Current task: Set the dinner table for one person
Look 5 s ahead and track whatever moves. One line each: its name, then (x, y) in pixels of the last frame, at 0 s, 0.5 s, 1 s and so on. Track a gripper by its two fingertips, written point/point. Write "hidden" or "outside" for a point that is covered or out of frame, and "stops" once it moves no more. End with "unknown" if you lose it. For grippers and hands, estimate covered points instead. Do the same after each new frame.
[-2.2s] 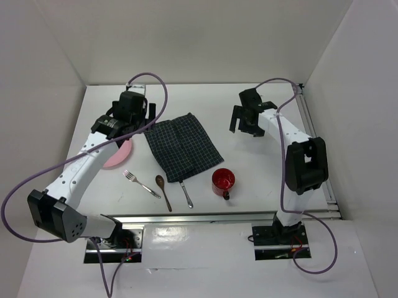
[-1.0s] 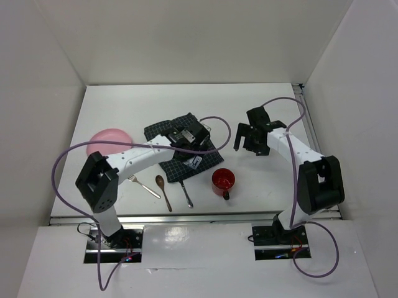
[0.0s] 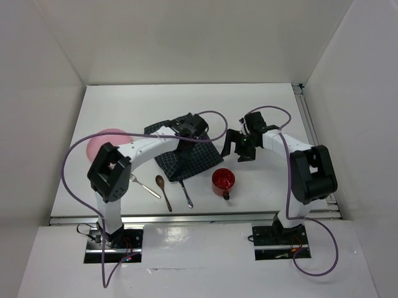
dark checked cloth placemat: (184, 146) (182, 144) (190, 119) (205, 101) (204, 135) (204, 135) (204, 135) (204, 135) (204, 127) (209, 122) (218, 128)
robot's left gripper: (180, 155)/(180, 155) (168, 135)/(168, 135) (175, 86)/(175, 86) (171, 95)/(171, 95) (157, 132)/(166, 129) (172, 116)/(175, 115) (152, 148)/(160, 145) (150, 156)/(160, 151) (162, 145)/(162, 145) (151, 98)/(151, 98) (160, 149)/(160, 149)
robot's right gripper: (221, 156)/(238, 160) (212, 156)/(220, 159) (224, 99)/(224, 99) (245, 121)/(245, 121) (240, 146)/(255, 155) (244, 131)/(249, 133) (243, 151)/(255, 158) (239, 159)/(252, 169) (240, 160)/(241, 160) (247, 112)/(247, 112) (246, 157)/(246, 157)

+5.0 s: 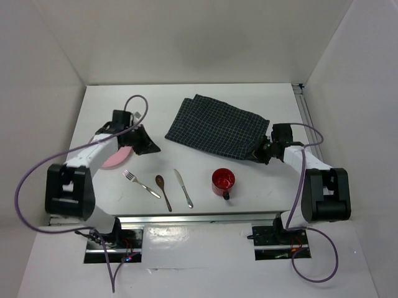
dark checked cloth placemat: (218, 128) (218, 128) (219, 127) (218, 126) (223, 133) (233, 144) (232, 144) (231, 139) (218, 120) (200, 116) (204, 132)
robot's left gripper: (159, 149)/(159, 149) (163, 136)/(169, 132) (172, 136)/(172, 136) (161, 106)/(161, 106) (131, 81)/(131, 81) (181, 136)/(189, 133) (190, 160)/(200, 159) (196, 160)/(196, 160) (166, 97)/(166, 97) (135, 96)/(135, 96) (154, 95)/(154, 95)
robot's right gripper: (246, 157)/(246, 157) (247, 157)/(247, 157) (247, 157)/(247, 157) (253, 129)/(253, 129) (260, 108)/(260, 108) (258, 126)/(258, 126) (258, 132)/(258, 132) (258, 131)/(258, 131) (259, 100)/(259, 100) (262, 98)/(262, 98) (246, 98)/(246, 98)

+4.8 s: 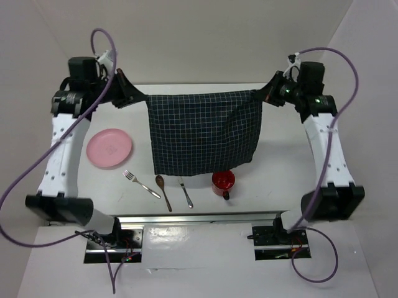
dark checked cloth placemat: (203, 132) (205, 131) (205, 129) (205, 130) (194, 142) stops
robot's left gripper: (146, 97)/(146, 97) (156, 111)/(167, 102) (174, 111)/(175, 111) (174, 131)/(174, 131) (161, 144)/(161, 144) (155, 125)/(155, 125) (164, 116)/(164, 116) (156, 117)/(156, 117) (127, 106)/(137, 99) (98, 168)/(107, 154) (98, 168)/(104, 158)
robot's right gripper: (254, 95)/(254, 95) (232, 104)/(244, 114) (244, 128)/(245, 129) (241, 135)/(241, 135) (233, 147)/(233, 147) (229, 131)/(232, 132) (225, 124)/(225, 124) (226, 121)/(226, 121) (212, 104)/(225, 109) (204, 136)/(218, 139) (207, 134)/(223, 136)

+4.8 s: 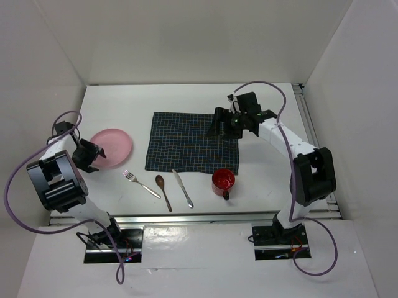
pink plate: (109, 148) (119, 145) (132, 119) (176, 131) (194, 139) stops
red mug: (223, 182) (223, 182) (223, 182) (223, 182) (223, 182) (220, 184) (221, 143) (224, 122) stops
metal fork: (141, 184) (141, 184) (141, 184) (141, 184) (141, 184) (141, 184) (141, 184) (141, 184) (141, 184) (140, 183) (151, 162)
robot's left gripper: (97, 169)/(104, 157) (107, 161)/(107, 161) (116, 123)/(116, 123) (174, 135)/(174, 135) (173, 140)/(173, 140) (167, 145)/(178, 143) (152, 131)/(164, 128) (136, 176)/(147, 170) (134, 188)/(146, 181) (140, 188)/(145, 185) (146, 156)/(147, 156)
robot's right gripper: (207, 135)/(222, 137) (209, 136)/(225, 139) (214, 134)/(230, 136) (227, 141)/(246, 145) (228, 167)/(246, 170) (225, 184)/(235, 185) (228, 150)/(230, 150) (235, 118)/(236, 118) (233, 124)/(238, 125) (227, 114)/(246, 118) (236, 108)/(256, 113)

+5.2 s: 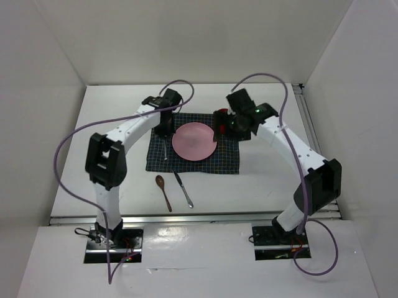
metal table knife: (183, 188) (183, 188) (183, 188) (183, 188) (181, 187) (185, 184) (185, 184) (185, 184) (184, 183) (185, 180) (185, 179)
robot's left gripper: (164, 138)/(165, 138) (164, 144)/(165, 144) (154, 139)/(171, 140) (121, 110)/(141, 104) (112, 151)/(131, 143) (117, 163)/(135, 155) stops
robot's right gripper: (216, 139)/(235, 139) (210, 172)/(229, 170) (187, 191)/(204, 185) (181, 194)/(188, 190) (182, 190)/(182, 190) (187, 181)/(187, 181) (183, 189)/(192, 184) (183, 190)/(188, 188) (186, 188)/(186, 188) (188, 180)/(188, 180) (189, 174)/(195, 172)

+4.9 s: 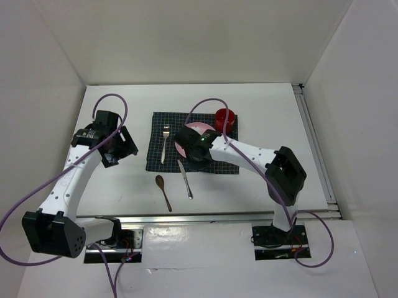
metal table knife: (185, 179) (185, 179) (185, 179) (185, 179) (185, 179) (189, 171) (214, 157) (227, 151) stops
brown wooden spoon: (164, 192) (164, 192) (164, 192) (164, 192) (164, 192) (164, 192) (164, 192) (164, 192) (164, 192) (164, 192) (172, 179)
robot's left gripper: (117, 162)/(135, 153) (117, 162)/(134, 153) (117, 162)/(134, 153) (117, 162)/(134, 153) (117, 162)/(134, 153) (116, 162)/(134, 153) (116, 162)/(134, 153) (128, 173)/(146, 165) (150, 192)/(168, 186) (155, 198)/(170, 194) (165, 191)/(165, 191)
robot's right gripper: (194, 170)/(197, 169) (182, 182)/(191, 179) (182, 182)/(188, 180) (183, 180)/(187, 179) (184, 179)/(186, 179) (187, 172)/(190, 171) (217, 156)/(219, 156) (227, 150)/(229, 150) (222, 145)/(231, 145) (227, 137)/(236, 138) (232, 142)/(241, 143)

